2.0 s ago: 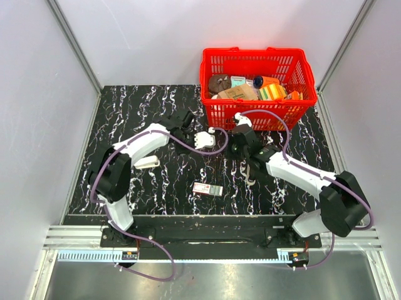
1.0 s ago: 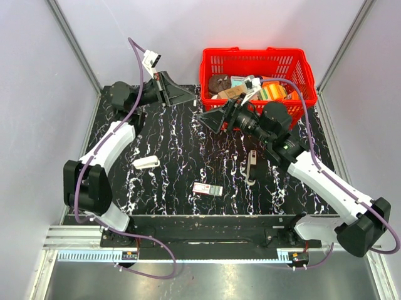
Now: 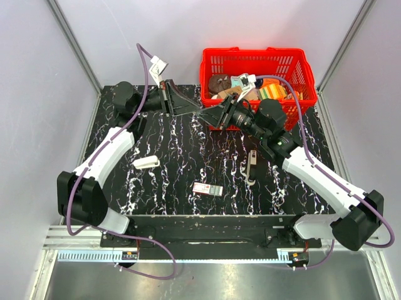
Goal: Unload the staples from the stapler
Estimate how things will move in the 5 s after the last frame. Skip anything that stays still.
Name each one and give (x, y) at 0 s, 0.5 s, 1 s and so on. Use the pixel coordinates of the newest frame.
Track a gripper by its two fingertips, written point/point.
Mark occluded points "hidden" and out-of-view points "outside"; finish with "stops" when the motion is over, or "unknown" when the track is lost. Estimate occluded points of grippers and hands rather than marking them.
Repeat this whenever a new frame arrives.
small silver staple strip: (199, 112) (199, 112) (206, 132) (214, 170) hidden hidden hidden hidden hidden (216, 191) (216, 191)
left gripper: (200, 107)/(200, 110) (200, 108)/(200, 111) (199, 112)/(197, 115) (193, 148)/(186, 151) (191, 158)/(184, 161) (189, 162)/(183, 165) (189, 163)/(183, 165) (189, 163)/(183, 165) (190, 163)/(184, 166) (190, 164)/(184, 167) (194, 171)/(188, 172)
right gripper: (196, 112)/(212, 125) (197, 112)/(200, 116) (206, 132)/(208, 135) (214, 170)/(217, 172) (215, 185)/(219, 185) (215, 189)/(218, 190) (215, 189)/(218, 190) (215, 189)/(218, 190) (214, 189)/(218, 190) (213, 189)/(221, 191) (220, 189)/(224, 191)

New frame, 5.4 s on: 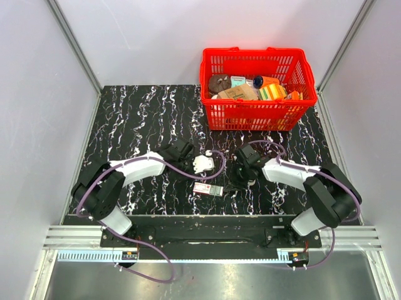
left gripper: (196, 176)/(191, 176) (198, 180)/(193, 180) (197, 182)/(192, 183) (195, 183)/(192, 186) stops
right gripper: (224, 189)/(226, 191) (223, 189)/(225, 191) (223, 191)/(225, 194) (222, 192)/(224, 195) (220, 191)/(222, 194) (216, 188)/(218, 191) (215, 186)/(216, 189) (214, 185)/(215, 189) (214, 185)/(215, 188) (212, 184)/(213, 187) (210, 183)/(211, 186)

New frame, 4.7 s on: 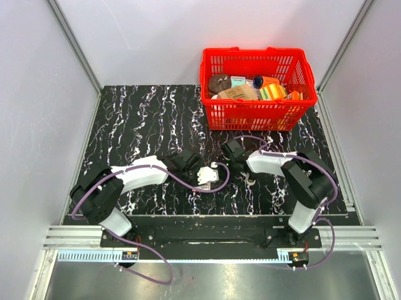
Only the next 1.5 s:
left gripper: (194, 183)/(192, 188) (182, 177)/(178, 182) (151, 162)/(144, 166) (143, 173)/(137, 177)
right gripper: (211, 183)/(212, 186) (211, 177)/(215, 180) (215, 160)/(224, 165) (213, 151)/(222, 159)

